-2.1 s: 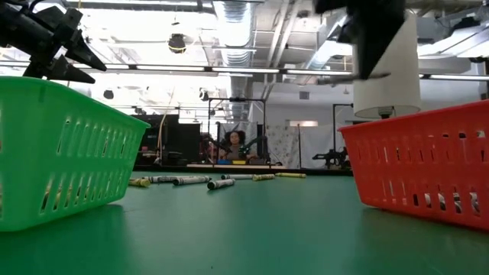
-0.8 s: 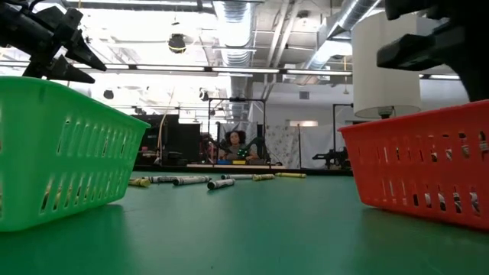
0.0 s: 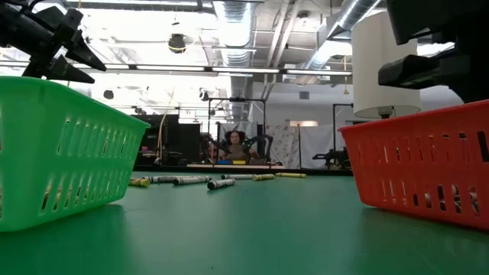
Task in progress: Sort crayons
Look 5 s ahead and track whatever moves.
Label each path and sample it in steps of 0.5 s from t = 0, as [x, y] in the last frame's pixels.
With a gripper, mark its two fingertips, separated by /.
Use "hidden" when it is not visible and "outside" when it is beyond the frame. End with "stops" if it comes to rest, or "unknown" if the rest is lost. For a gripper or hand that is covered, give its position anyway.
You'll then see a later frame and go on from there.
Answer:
robot's right gripper: outside outside outside outside/[487, 132] [299, 27]/[297, 31] [238, 75]/[239, 76] [228, 142]/[227, 140] [233, 157]/[229, 153] [233, 161]/[229, 156] [238, 179]/[234, 174] [246, 184]/[241, 180]

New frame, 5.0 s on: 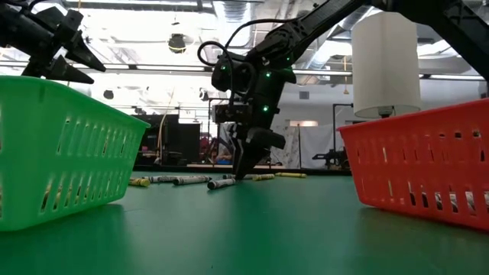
black crayon with grey wrapper: [242, 176] [244, 177] [248, 173] [235, 125] [243, 51] hidden hidden [468, 53] [457, 116] [449, 150] [443, 170]
yellow crayon: [264, 177] [288, 179] [322, 181] [359, 182] hidden hidden hidden hidden hidden hidden hidden
black crayon with grey wrapper: hidden [291, 179] [309, 180] [336, 181] [360, 183] hidden hidden hidden hidden hidden hidden
robot's right gripper: [246, 184]/[241, 180] [247, 183]/[246, 183] [243, 173]/[242, 172] [235, 123]/[235, 123] [249, 55]/[249, 55] outside outside [470, 44]/[470, 44] [474, 121]/[474, 121] [447, 153]/[447, 153] [443, 155]/[436, 155]

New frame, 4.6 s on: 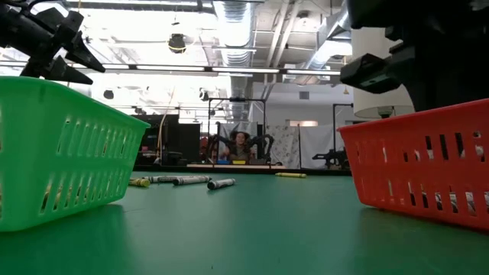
black crayon with grey wrapper: [447, 155] [442, 173] [437, 191] stops
robot's right gripper: [441, 155]/[441, 155] [446, 155]/[434, 155] [435, 118]/[420, 121] [338, 57]/[335, 59] [364, 120]/[353, 121] [408, 150]/[388, 155] [436, 166]/[414, 172] [438, 182]/[416, 186] [419, 192]/[413, 192] [396, 187]/[396, 187] [304, 161]/[304, 161]

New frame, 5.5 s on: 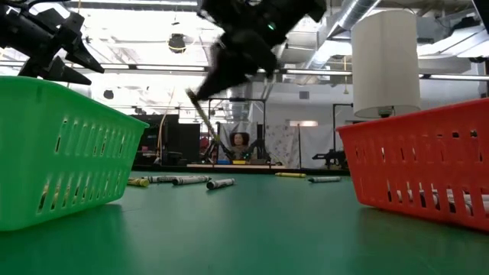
yellow crayon: [203, 116] [131, 8] hidden hidden hidden [80, 2] [65, 14] [42, 46] [48, 105] [52, 148] [50, 160]
black crayon with grey wrapper: [324, 180] [305, 178] [293, 176] stops
robot's right gripper: [196, 101]/[196, 101] outside outside outside outside outside outside [38, 30]/[38, 30] [34, 83]/[34, 83] [37, 96]/[39, 100] [36, 94]/[39, 101]

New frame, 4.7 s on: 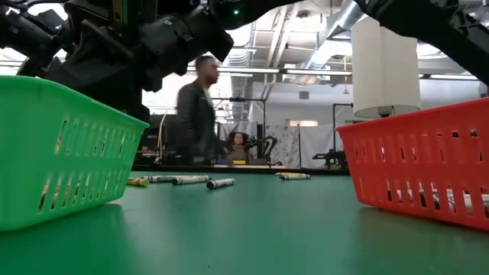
yellow crayon: [50, 159] [51, 173] [52, 191] stops
black crayon with grey wrapper: [191, 180] [191, 180] [191, 180] [191, 180] [191, 180] [191, 180] [197, 181] [211, 182] [218, 182] stops
black crayon with grey wrapper: [166, 180] [166, 180] [166, 180] [166, 180] [166, 180] [166, 180] [172, 181] [188, 183] [196, 184] stops
yellow crayon: [147, 180] [147, 180] [147, 180] [147, 180] [147, 180] [147, 180] [155, 179] [166, 179] [157, 163] [146, 147] [26, 69]
robot's right gripper: [37, 94]/[39, 101] [35, 93]/[38, 100] [30, 84]/[39, 105] [84, 25]/[87, 43] [156, 133]/[158, 136] [164, 157]/[164, 156] [164, 171]/[163, 169] [173, 189]/[172, 187] [170, 185]/[170, 185] [115, 128]/[115, 128] [19, 55]/[19, 55]

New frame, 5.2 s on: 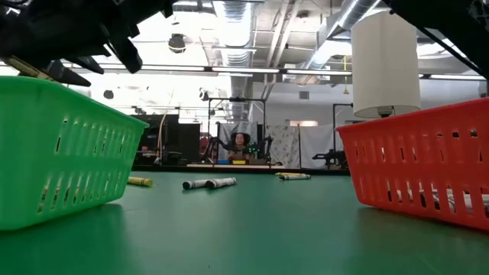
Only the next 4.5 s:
yellow crayon: [137, 181] [137, 181] [137, 181] [137, 181] [137, 181] [137, 181] [135, 181] [128, 182] [122, 183] hidden
yellow crayon: [26, 69] [8, 72] hidden hidden hidden hidden hidden hidden hidden hidden
robot's right gripper: [6, 47]/[6, 48] outside outside outside/[3, 105] outside [60, 47]/[66, 55] [142, 129]/[146, 130] [134, 166]/[139, 166] [125, 167]/[138, 167] [80, 168]/[99, 168]

